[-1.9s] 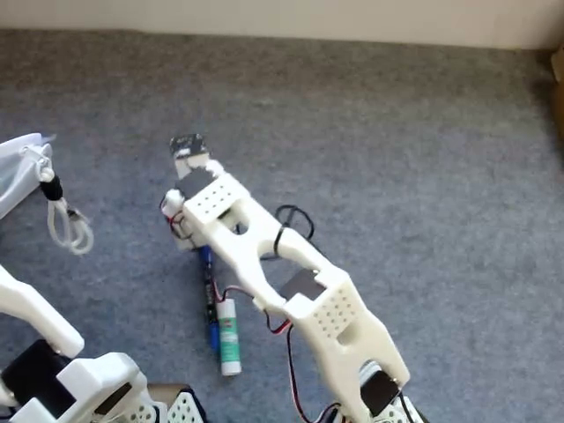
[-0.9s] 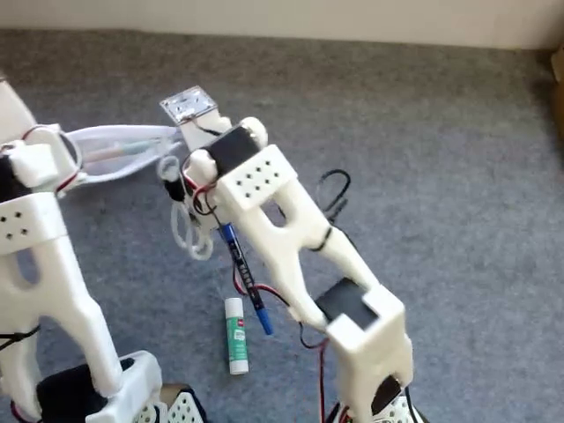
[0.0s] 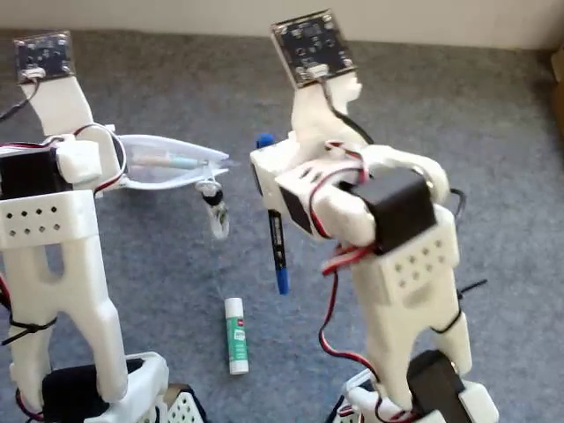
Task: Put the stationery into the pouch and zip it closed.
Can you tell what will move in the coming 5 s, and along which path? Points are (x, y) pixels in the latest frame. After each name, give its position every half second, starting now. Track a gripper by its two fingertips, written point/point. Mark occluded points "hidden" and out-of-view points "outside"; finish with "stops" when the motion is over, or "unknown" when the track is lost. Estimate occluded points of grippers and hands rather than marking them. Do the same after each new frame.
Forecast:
translucent white zipper pouch: (159, 162) (164, 171) (163, 176) (163, 176) (163, 179) (165, 182) (166, 181) (167, 182) (166, 182) (152, 183) (152, 183)
blue and black marker: (274, 214) (250, 161) (209, 135) (198, 129) (175, 125) (165, 123) (169, 138) (144, 189) (152, 188) (141, 189) (141, 189)
left gripper: (107, 161)/(112, 165) (113, 168)/(118, 172) (114, 171)/(119, 174) (114, 171)/(119, 174) (115, 173)/(120, 176) (115, 174)/(120, 178) (117, 174)/(123, 178) (115, 175)/(121, 179) (115, 175)/(120, 179) (99, 182)/(104, 185) (99, 182)/(104, 185)
right gripper: (257, 149)/(273, 145) (237, 100)/(257, 94) (195, 67)/(216, 63) (180, 63)/(202, 58) (159, 59)/(181, 55) (145, 70)/(165, 63) (150, 102)/(169, 93) (181, 141)/(224, 103) (209, 114)/(248, 83) (219, 109)/(260, 79) (222, 114)/(264, 85)

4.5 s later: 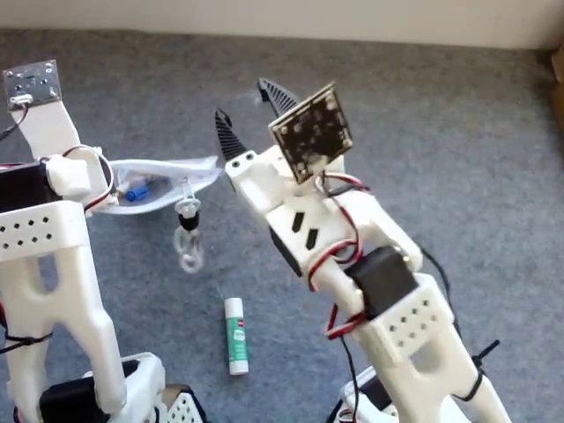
translucent white zipper pouch: (152, 183) (152, 183) (151, 182) (143, 179) (134, 176) (116, 177) (106, 178) (106, 178) (106, 178) (135, 171) (175, 186)
blue and black marker: (141, 189) (141, 189) (140, 189) (134, 186) (126, 185) (107, 187) (96, 189) (96, 189) (96, 189) (113, 184) (157, 196)
green and white glue stick: (236, 336) (236, 336) (236, 336) (236, 336) (236, 336) (236, 336) (237, 336) (238, 335) (240, 328) (254, 227) (272, 184)
left gripper: (99, 182)/(104, 185) (99, 182)/(104, 185) (97, 181)/(102, 185) (89, 181)/(94, 185) (79, 181)/(85, 185) (62, 183)/(68, 187) (52, 184)/(57, 188) (52, 184)/(57, 188) (52, 184)/(57, 188) (86, 175)/(91, 179) (125, 185)/(130, 189)
right gripper: (219, 109)/(260, 79) (222, 114)/(264, 85) (226, 129)/(267, 101) (226, 186)/(264, 164) (224, 240)/(259, 223) (219, 285)/(251, 270) (219, 314)/(247, 302) (224, 314)/(246, 306) (221, 308)/(240, 299) (241, 204)/(264, 199) (263, 159)/(290, 154)

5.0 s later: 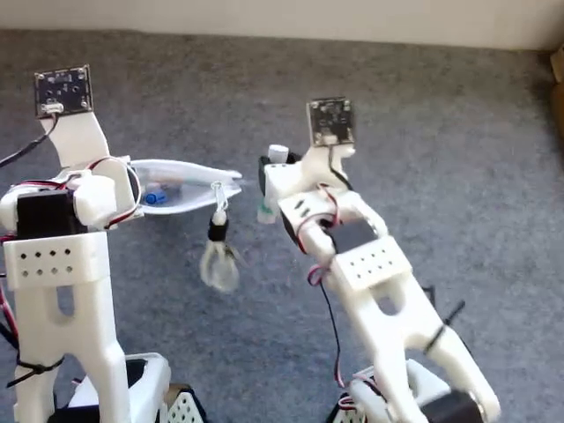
translucent white zipper pouch: (175, 186) (175, 187) (175, 188) (177, 190) stops
green and white glue stick: (272, 184) (288, 167) (235, 162) (188, 166) (193, 180) (197, 193) (175, 195) stops
right gripper: (263, 159)/(290, 154) (284, 144)/(318, 140) (227, 149)/(269, 134) (170, 161)/(200, 142) (176, 177)/(204, 157) (183, 186)/(216, 157) (188, 189)/(226, 155) (204, 207)/(241, 174) (200, 223)/(237, 191) (197, 239)/(233, 208) (202, 241)/(231, 218)

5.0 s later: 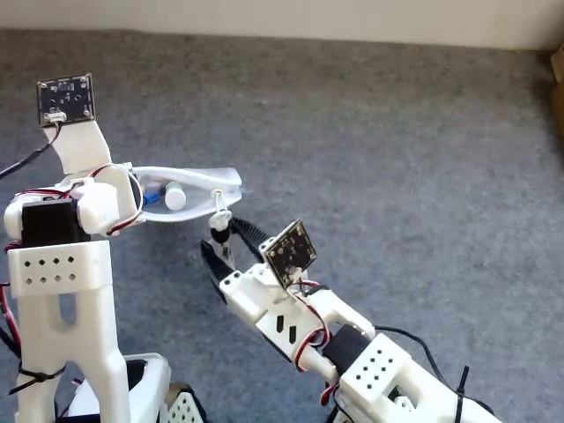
translucent white zipper pouch: (181, 193) (181, 193) (181, 193) (181, 194) (181, 195) (189, 193) (223, 180) (284, 205) (292, 195) (306, 185) (313, 183)
blue and black marker: (153, 197) (153, 197) (153, 197) (153, 197) (153, 197) (164, 185) (219, 176) (305, 208) (307, 202) (318, 195) (324, 193)
green and white glue stick: (175, 196) (175, 196) (175, 196) (175, 197) (175, 198) (189, 199) (233, 189) (284, 196) (306, 195) (331, 192) (340, 195)
left gripper: (127, 191)/(132, 195) (127, 191)/(132, 195) (127, 192)/(132, 195) (127, 192)/(132, 196) (127, 192)/(132, 196) (130, 187)/(136, 190) (197, 167)/(203, 171) (247, 165)/(253, 170) (228, 174)/(234, 180) (230, 179)/(236, 185) (247, 171)/(253, 177)
right gripper: (202, 241)/(231, 218) (201, 241)/(227, 223) (202, 238)/(226, 221) (203, 234)/(226, 218) (198, 237)/(219, 226) (202, 261)/(220, 246) (207, 265)/(226, 250) (211, 262)/(231, 248) (237, 237)/(255, 226) (269, 209)/(288, 199) (283, 203)/(302, 194)

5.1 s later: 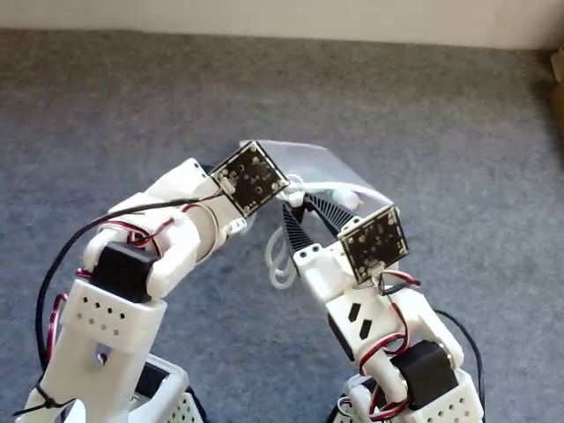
translucent white zipper pouch: (314, 183) (314, 189) (314, 186) (308, 178) (295, 170) (284, 175) (280, 178) stops
blue and black marker: (324, 193) (326, 196) (326, 185) (317, 171) (301, 160) (296, 157) stops
green and white glue stick: (341, 196) (337, 197) (337, 186) (323, 175) (301, 169) (296, 168) stops
left gripper: (250, 169)/(256, 175) (258, 172)/(264, 178) (278, 184)/(284, 190) (273, 189)/(280, 195) (260, 195)/(267, 200) (247, 207)/(255, 213) (243, 211)/(252, 217) (241, 213)/(251, 219) (241, 214)/(251, 219) (241, 214)/(251, 219) (247, 213)/(256, 219)
right gripper: (285, 203)/(304, 195) (272, 220)/(293, 209) (278, 234)/(300, 218) (286, 217)/(308, 204) (299, 184)/(320, 175) (335, 156)/(346, 153) (305, 193)/(323, 182) (268, 237)/(294, 216) (263, 244)/(286, 218) (267, 228)/(282, 215) (292, 197)/(302, 189)

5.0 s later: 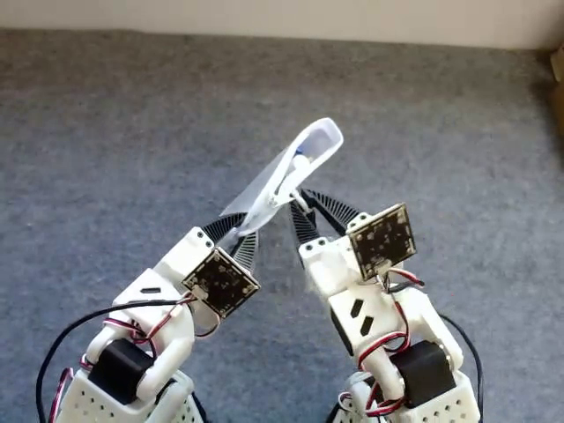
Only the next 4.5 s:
translucent white zipper pouch: (281, 179) (282, 172) (282, 173) (279, 179) (276, 182) (268, 190) (260, 198) (260, 202) (252, 208) (242, 215)
blue and black marker: (295, 160) (293, 153) (293, 154) (285, 155) (284, 158) hidden hidden hidden hidden hidden
left gripper: (247, 213)/(256, 219) (249, 211)/(258, 218) (249, 211)/(259, 219) (241, 208)/(279, 232) (243, 197)/(283, 220) (244, 205)/(267, 221) (244, 212)/(252, 221) (240, 215)/(253, 225) (234, 217)/(247, 227) (227, 221)/(240, 230)
right gripper: (292, 197)/(302, 189) (301, 181)/(316, 172) (303, 184)/(316, 176) (294, 198)/(306, 189) (289, 204)/(300, 194) (295, 192)/(308, 179) (300, 180)/(317, 165) (304, 186)/(319, 173) (288, 199)/(301, 187) (267, 213)/(279, 202)

